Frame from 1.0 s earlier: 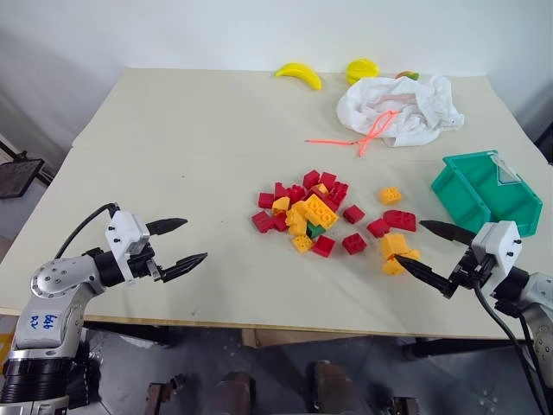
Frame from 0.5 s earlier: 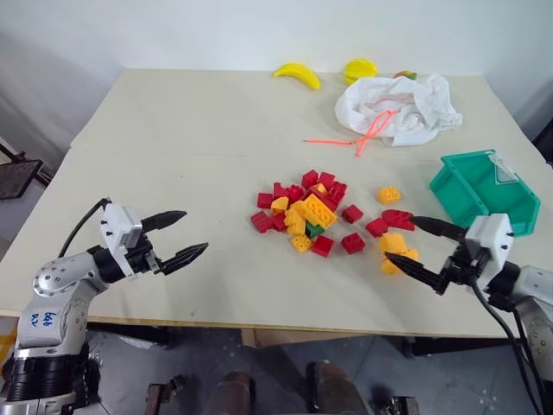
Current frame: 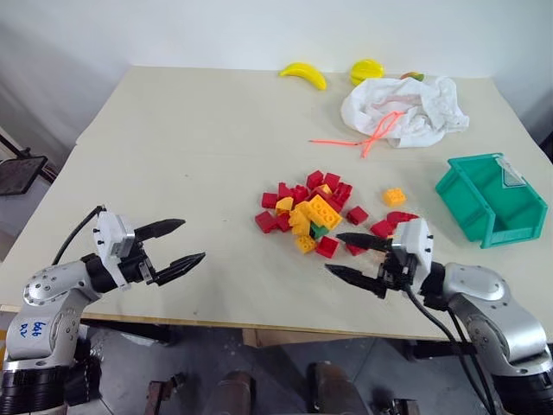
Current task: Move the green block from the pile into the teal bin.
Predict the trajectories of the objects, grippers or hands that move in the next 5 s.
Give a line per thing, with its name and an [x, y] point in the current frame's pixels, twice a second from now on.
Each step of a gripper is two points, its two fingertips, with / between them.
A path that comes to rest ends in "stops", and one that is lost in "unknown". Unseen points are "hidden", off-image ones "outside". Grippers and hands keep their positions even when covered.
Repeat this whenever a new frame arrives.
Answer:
green block: [318, 229] [314, 228] hidden [315, 220] [315, 225] [317, 227] [316, 226] [315, 226] [328, 211] [365, 174] [441, 133]
long yellow block: [323, 212] [319, 211] [305, 202] [309, 184] [315, 190] [319, 192] [317, 191] [315, 191] [316, 191] [322, 191] [327, 192]
stepped yellow block: [301, 220] [296, 219] [298, 208] hidden [366, 176] [369, 176] [366, 176] [365, 175] [366, 175] [373, 177] [378, 177]
red square block: [314, 180] [310, 179] [310, 179] [323, 163] [327, 161] [330, 161] [327, 160] [327, 160] [327, 159] [334, 160] [339, 161]
small yellow block: [323, 191] [319, 190] [317, 190] [321, 175] [323, 172] [327, 173] [324, 172] [323, 172] [323, 172] [330, 172] [334, 173]
left gripper: [186, 221]/[206, 253] [188, 222]/[207, 256] [206, 225]/[222, 262] [226, 223]/[241, 261] [232, 225]/[246, 263] [224, 223]/[238, 261] [222, 226]/[235, 262] [228, 227]/[241, 264] [232, 227]/[246, 264] [239, 224]/[252, 262] [253, 213]/[267, 251]
right gripper: [336, 235]/[325, 265] [327, 256]/[327, 259] [288, 215]/[289, 218] [313, 190]/[314, 193] [336, 218]/[336, 220] [401, 224]/[394, 237] [373, 210]/[360, 242] [314, 204]/[313, 238] [328, 190]/[328, 222] [366, 158]/[356, 187] [443, 121]/[420, 145]

